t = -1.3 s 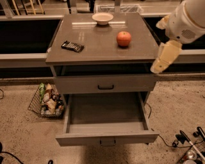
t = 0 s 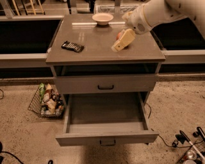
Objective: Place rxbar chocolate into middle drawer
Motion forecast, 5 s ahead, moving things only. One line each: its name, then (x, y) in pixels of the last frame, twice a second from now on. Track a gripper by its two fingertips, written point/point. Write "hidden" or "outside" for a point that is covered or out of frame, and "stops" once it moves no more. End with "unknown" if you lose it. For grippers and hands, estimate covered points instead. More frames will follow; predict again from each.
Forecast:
robot gripper: (113, 50)/(117, 40) (103, 49)/(107, 40) (93, 48)/(98, 39) (83, 47)/(88, 39) (74, 47)/(79, 39) (66, 48)/(72, 39) (62, 50)/(69, 41) (59, 52)/(66, 43) (60, 50)/(65, 43) (62, 47)/(65, 43) (66, 44)/(68, 41)

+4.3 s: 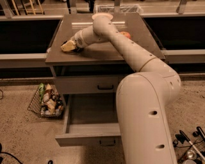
black rxbar chocolate bar: (73, 47) (74, 46) (75, 43) (72, 42) (67, 49) (63, 60) (62, 82) (62, 88) (69, 97) (80, 110) (86, 116)
robot gripper: (61, 48)/(66, 43) (64, 45)/(66, 42) (64, 41)/(67, 37) (61, 40)/(64, 35) (55, 47)/(58, 41) (51, 58)/(55, 52) (49, 80)/(54, 72) (49, 86)/(54, 78) (58, 96)/(61, 89) (69, 108)/(73, 101) (75, 114)/(78, 107)

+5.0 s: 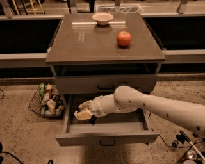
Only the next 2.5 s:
black rxbar chocolate bar: (86, 116) (94, 117) (102, 117) (109, 116) (113, 115) (112, 119)
robot gripper: (75, 114)/(78, 107) (84, 114)/(87, 108) (93, 114)/(96, 109) (100, 114)/(103, 109) (105, 113)/(108, 108) (105, 116)/(113, 105)

